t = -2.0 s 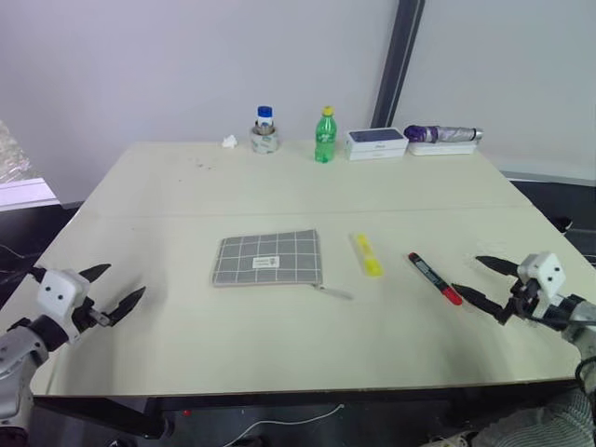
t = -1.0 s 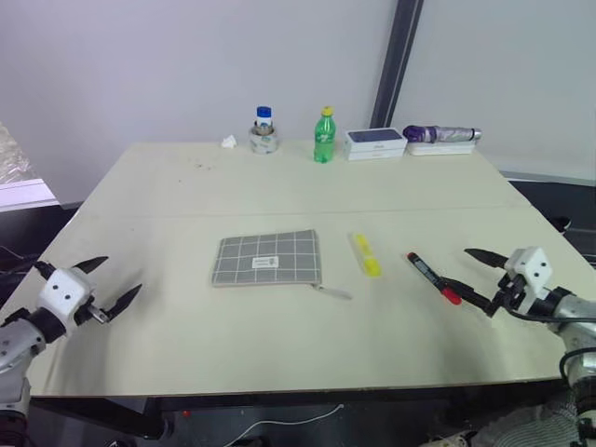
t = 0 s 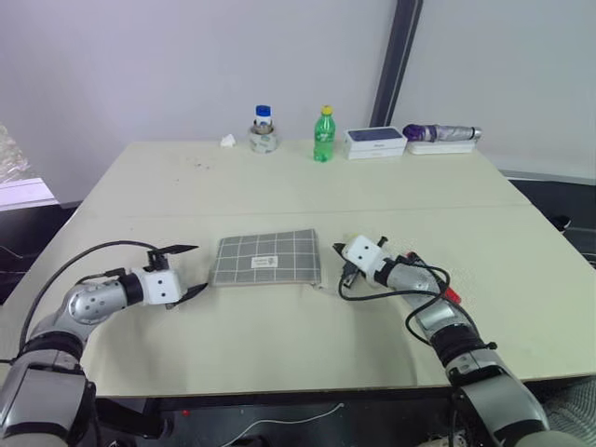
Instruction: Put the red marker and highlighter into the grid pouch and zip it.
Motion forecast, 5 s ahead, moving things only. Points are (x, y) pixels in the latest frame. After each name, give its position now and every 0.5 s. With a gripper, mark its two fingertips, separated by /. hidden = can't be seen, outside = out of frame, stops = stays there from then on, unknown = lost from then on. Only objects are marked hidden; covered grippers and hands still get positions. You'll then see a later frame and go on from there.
gray grid zipper pouch: (268, 259) (268, 259) (274, 255) (269, 255) (269, 253) (274, 254) (283, 256) (291, 260) (292, 252) (270, 249) (271, 247)
left gripper: (198, 247)/(209, 283) (223, 246)/(226, 284) (231, 266)/(230, 274) (225, 270)/(225, 277) (229, 275)/(231, 280) (235, 277)/(238, 282) (244, 279)/(247, 284) (251, 281)/(254, 287) (250, 271)/(254, 277) (229, 264)/(233, 268) (231, 263)/(234, 268)
right gripper: (339, 277)/(332, 246) (331, 279)/(324, 251) (332, 278)/(325, 250) (330, 261)/(346, 238) (315, 294)/(337, 267) (297, 295)/(316, 275) (269, 301)/(278, 288) (246, 310)/(249, 298) (283, 324)/(283, 295) (347, 262)/(369, 248) (354, 258)/(373, 247)

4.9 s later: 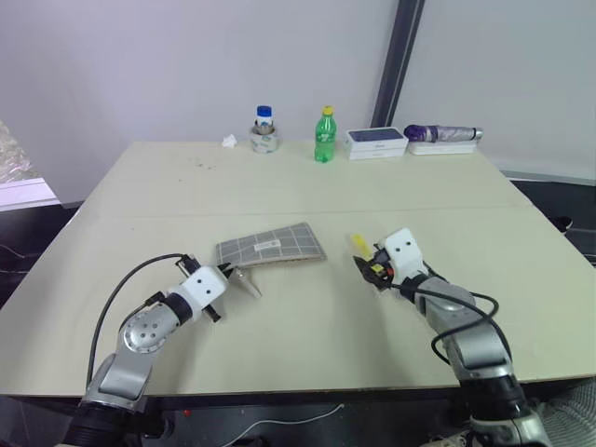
gray grid zipper pouch: (271, 247) (269, 246) (273, 245) (284, 246) (290, 248) (295, 249) (298, 257) (300, 259) (295, 258) (298, 259) (303, 261)
yellow highlighter: (367, 255) (361, 254) (335, 265) (327, 264) (323, 273) (321, 267) (304, 270) (304, 266) hidden hidden hidden
red and black marker: (435, 278) (435, 278) (435, 278) (435, 278) (435, 278) (435, 278) (435, 278) (435, 278) (435, 278) (437, 279) (391, 267)
left gripper: (231, 263)/(235, 267) (230, 265)/(234, 270) (234, 262)/(238, 267) (242, 257)/(246, 263) (249, 259)/(252, 264) (255, 264)/(258, 270) (260, 272)/(262, 278) (264, 270)/(266, 277) (255, 265)/(257, 272) (255, 262)/(257, 269) (260, 263)/(262, 269)
right gripper: (353, 256)/(373, 245) (359, 264)/(371, 253) (341, 282)/(351, 269) (334, 280)/(342, 266) (332, 288)/(339, 272) (328, 279)/(335, 264) (313, 278)/(317, 263) (305, 287)/(314, 253) (357, 280)/(382, 250) (407, 288)/(439, 272) (390, 286)/(407, 275)

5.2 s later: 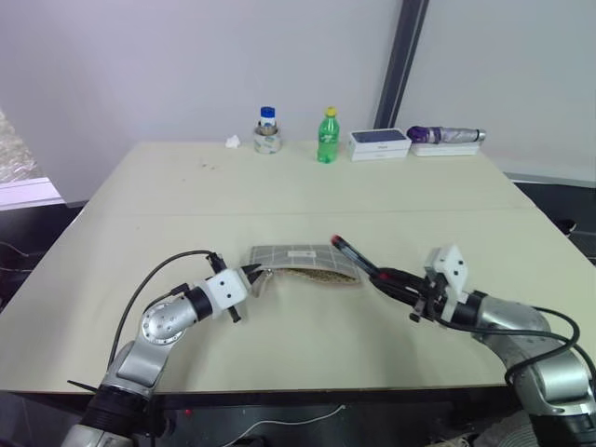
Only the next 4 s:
gray grid zipper pouch: (304, 262) (309, 264) (312, 265) (315, 265) (320, 265) (325, 265) (327, 264) (320, 264) (316, 266)
red and black marker: (359, 258) (332, 261) (320, 265) (314, 268) hidden hidden hidden hidden hidden
left gripper: (262, 264)/(264, 270) (270, 264)/(272, 271) (276, 264)/(278, 271) (281, 264)/(283, 272) (282, 261)/(284, 269) (283, 258)/(285, 265) (283, 256)/(285, 264) (279, 257)/(280, 265) (260, 248)/(272, 269)
right gripper: (369, 278)/(375, 268) (341, 282)/(348, 262) (327, 287)/(335, 256) (319, 291)/(329, 252) (299, 292)/(314, 257) (280, 293)/(299, 262) (273, 293)/(292, 269) (313, 288)/(318, 284) (365, 298)/(373, 282)

